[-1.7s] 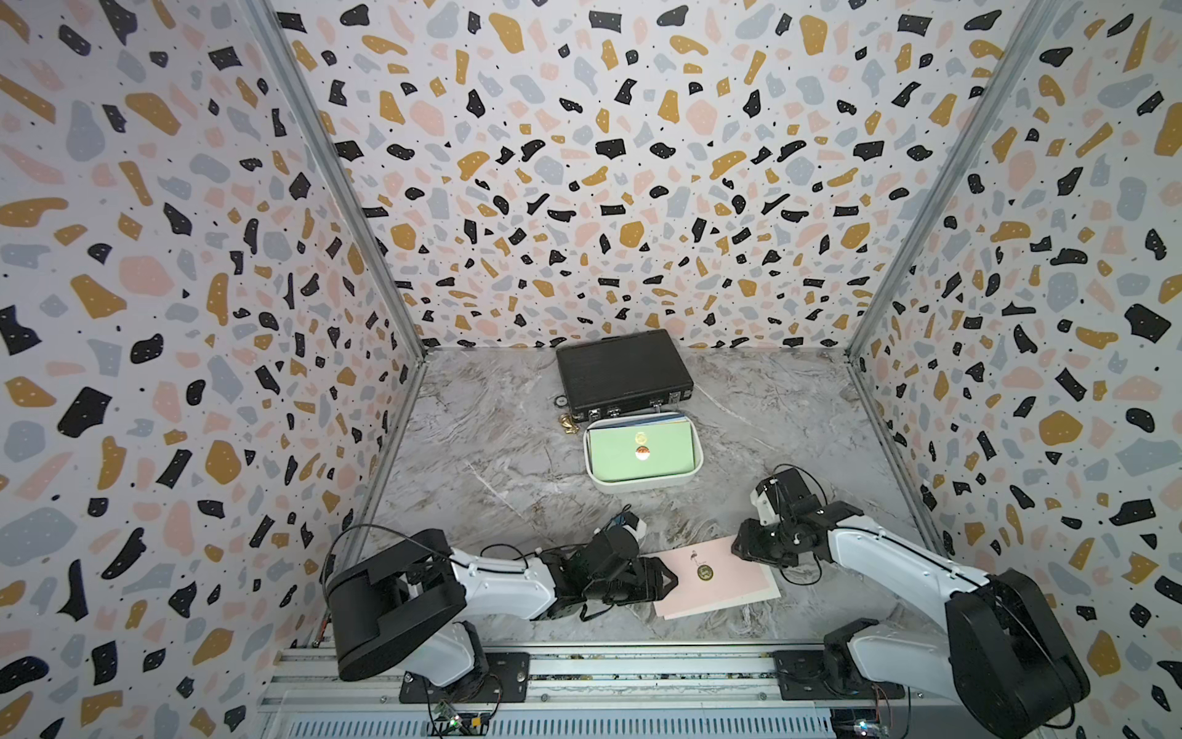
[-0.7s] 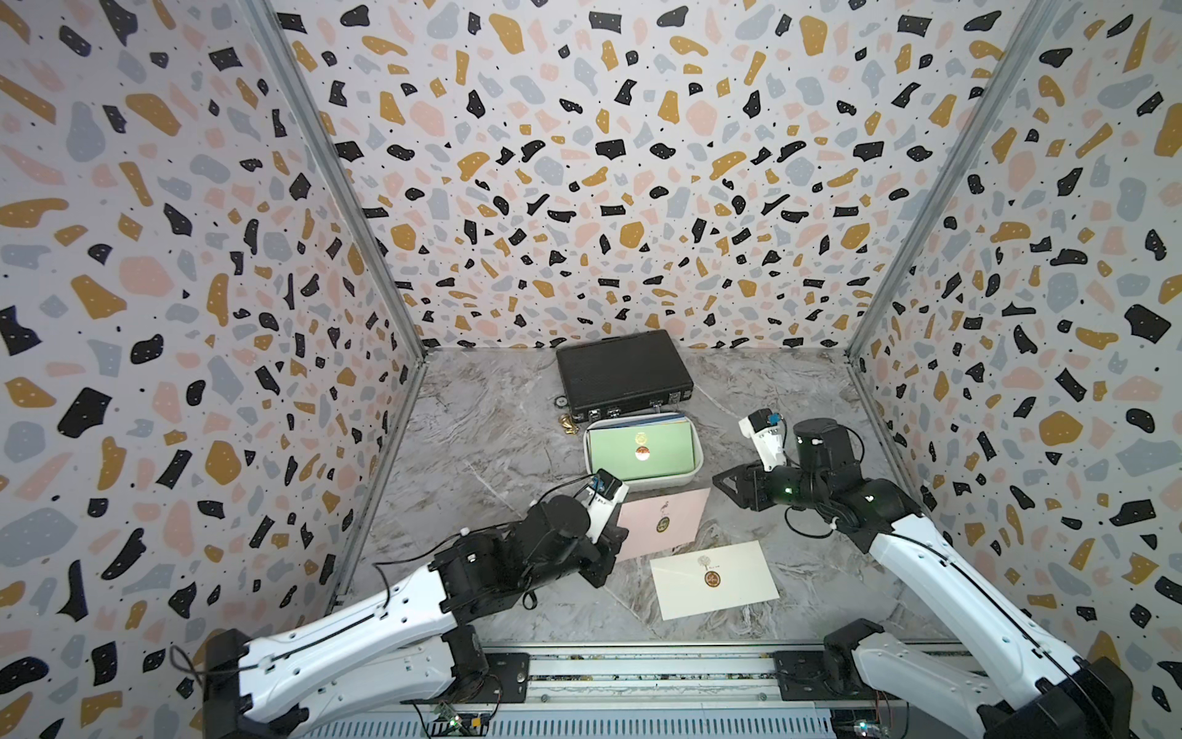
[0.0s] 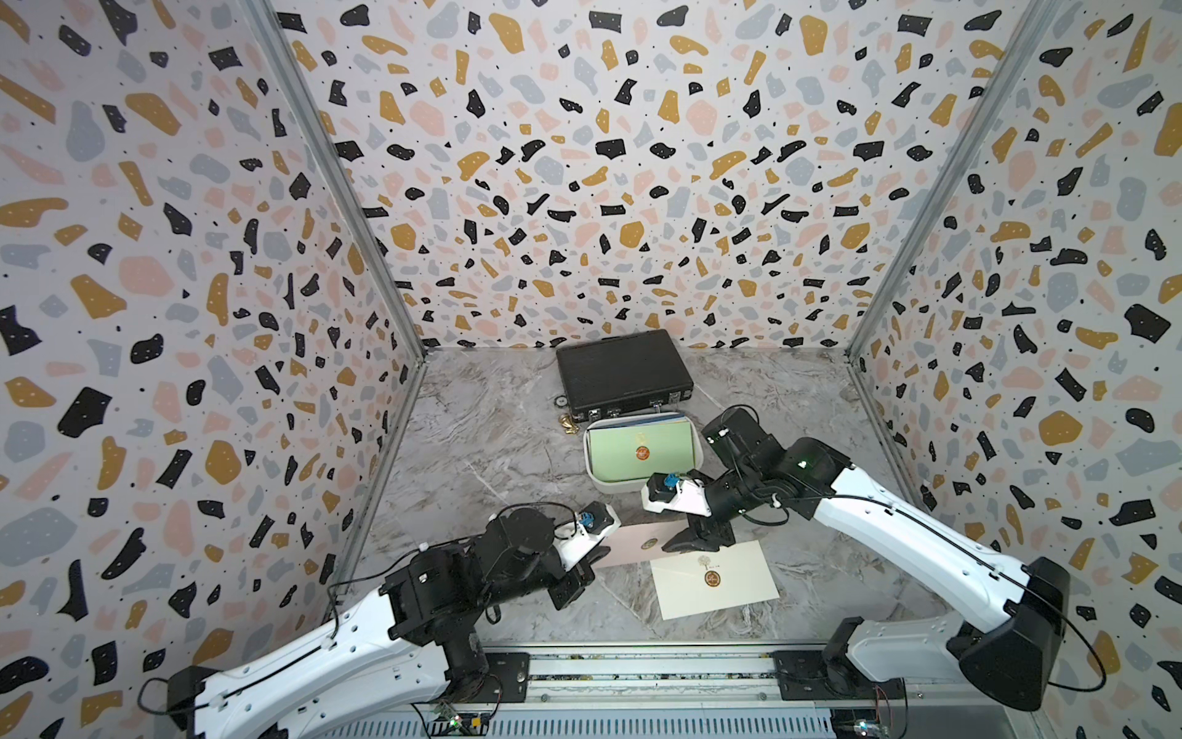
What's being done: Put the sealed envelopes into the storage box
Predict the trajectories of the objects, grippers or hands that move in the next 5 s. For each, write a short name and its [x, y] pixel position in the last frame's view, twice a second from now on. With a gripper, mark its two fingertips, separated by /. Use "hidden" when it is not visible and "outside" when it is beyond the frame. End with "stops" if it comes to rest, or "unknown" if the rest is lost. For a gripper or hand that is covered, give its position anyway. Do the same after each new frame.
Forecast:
pink sealed envelope: [645, 541] [640, 515] [639, 484] [643, 449] stops
left gripper: [597, 569]/[608, 549] [588, 574]/[600, 550] [577, 576]/[590, 549] [563, 576]/[578, 545] [565, 576]/[580, 545] [567, 576]/[582, 547] [567, 576]/[582, 549] [567, 573]/[580, 543] [607, 590]/[615, 560] [634, 598]/[638, 568] [654, 597]/[657, 571]
right gripper: [661, 549]/[670, 538] [657, 513]/[664, 505] [654, 481]/[659, 473] [650, 451]/[654, 442] [641, 453]/[646, 443] [641, 454]/[645, 444] [641, 458]/[643, 447] [633, 425]/[630, 416] [735, 511]/[729, 489] [757, 553]/[752, 530] [745, 560]/[740, 541]

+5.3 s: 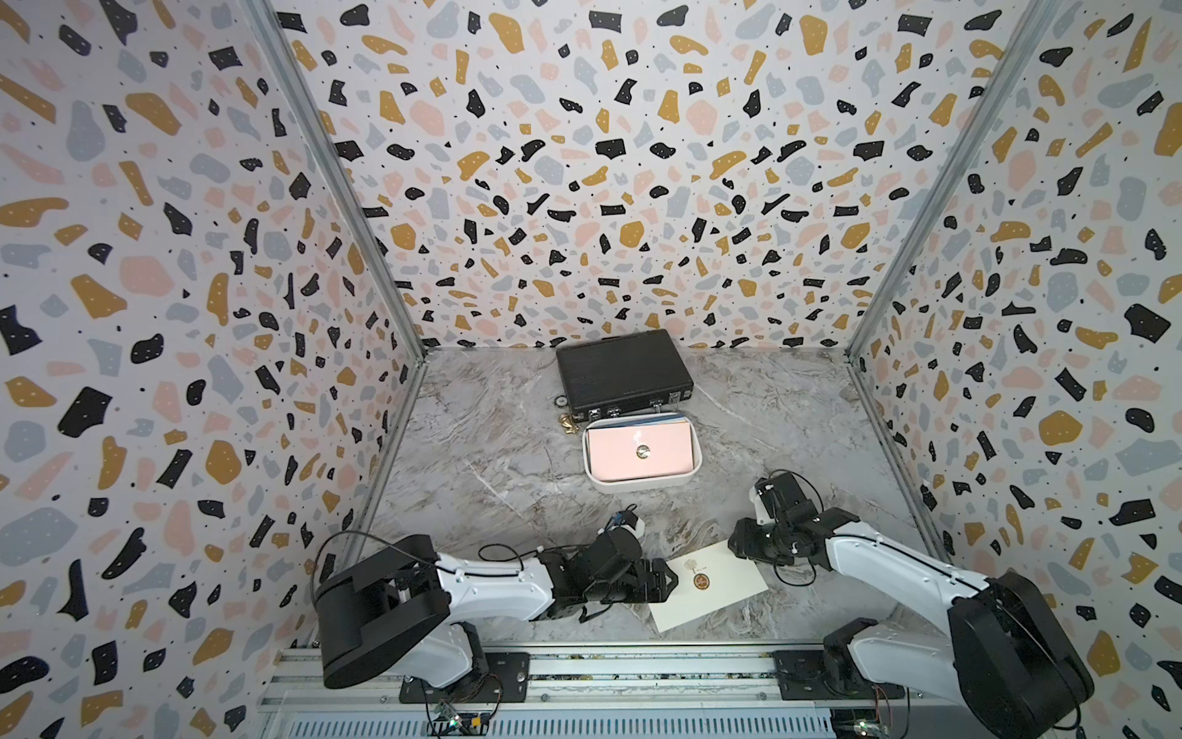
cream sealed envelope: [702, 584] [694, 584] [682, 582] [680, 582] [669, 578] stops
left gripper: [670, 595]/[676, 576] [663, 599]/[669, 578] [626, 597]/[633, 575] [641, 588]/[650, 567] [656, 588]/[665, 569] stops
right gripper: [735, 556]/[728, 541] [728, 552]/[720, 539] [696, 523]/[689, 514] [741, 578]/[731, 567] [700, 539]/[693, 530] [709, 540]/[702, 526] [697, 566]/[693, 546] [686, 568]/[680, 550] stops

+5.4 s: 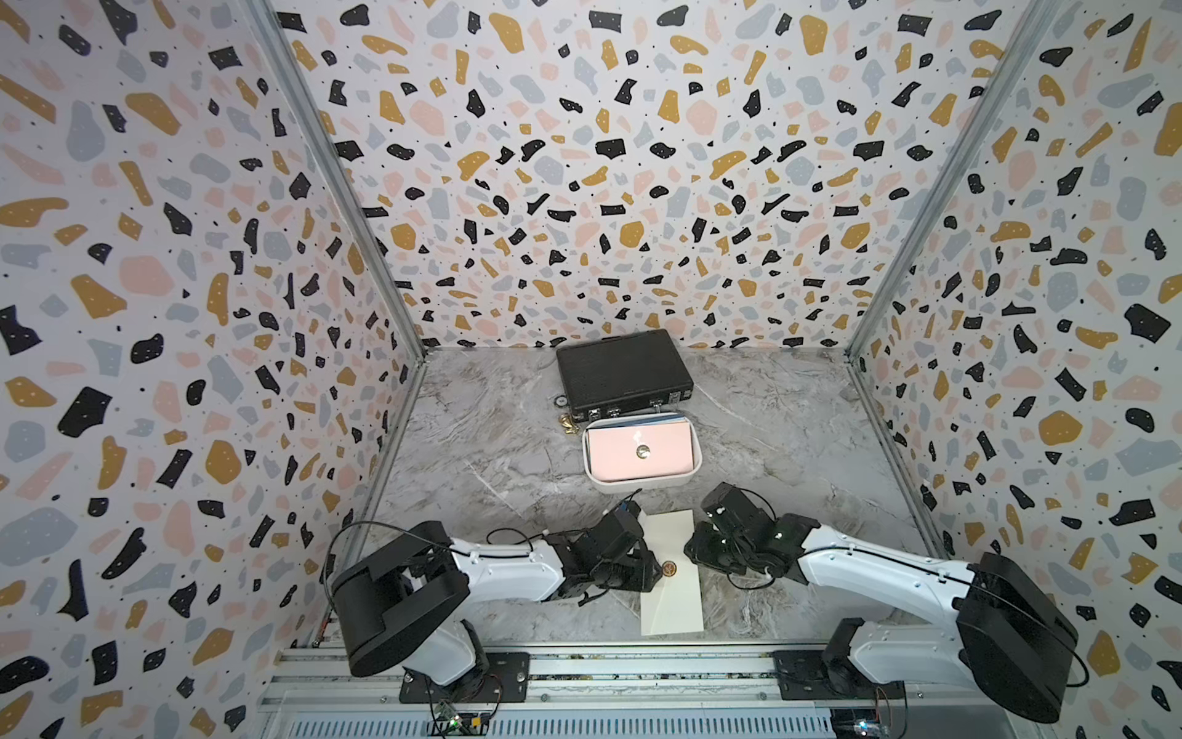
cream sealed envelope: [670, 573] [665, 560] [666, 563] [670, 559] [655, 532] [644, 525] [645, 493] [649, 454] stops
left gripper: [656, 586]/[663, 569] [658, 582]/[665, 563] [660, 584]/[667, 566] [651, 581]/[660, 561] [630, 561]/[645, 537] [617, 549]/[635, 526] [620, 513]/[638, 496] [627, 471]/[644, 461] [634, 452]/[649, 445] stops
right gripper: [693, 562]/[683, 549] [676, 541]/[663, 528] [679, 555]/[668, 543] [685, 559]/[674, 546] [678, 534]/[664, 522] [672, 527]/[657, 514] [693, 541]/[678, 524] [720, 558]/[705, 538] [732, 567]/[717, 545] stops

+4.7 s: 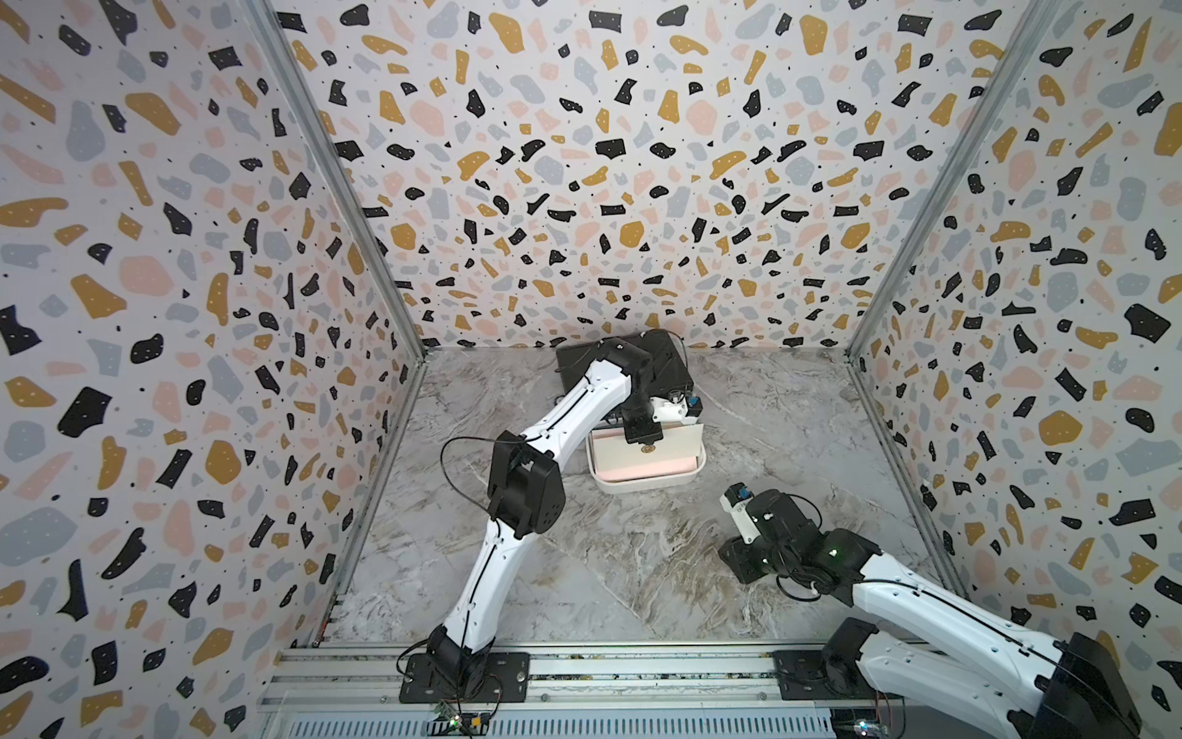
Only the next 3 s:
left gripper: [643, 445]/[654, 442] [628, 455]/[639, 447] [600, 471]/[613, 454] [566, 488]/[554, 470] [528, 490]/[462, 485] [517, 468]/[455, 470] [517, 460]/[456, 464]
right gripper: [733, 571]/[718, 549] [733, 559]/[720, 536] [733, 535]/[722, 509] [740, 505]/[754, 483] [763, 473]/[827, 466] [777, 464]/[841, 465] [781, 464]/[848, 467]

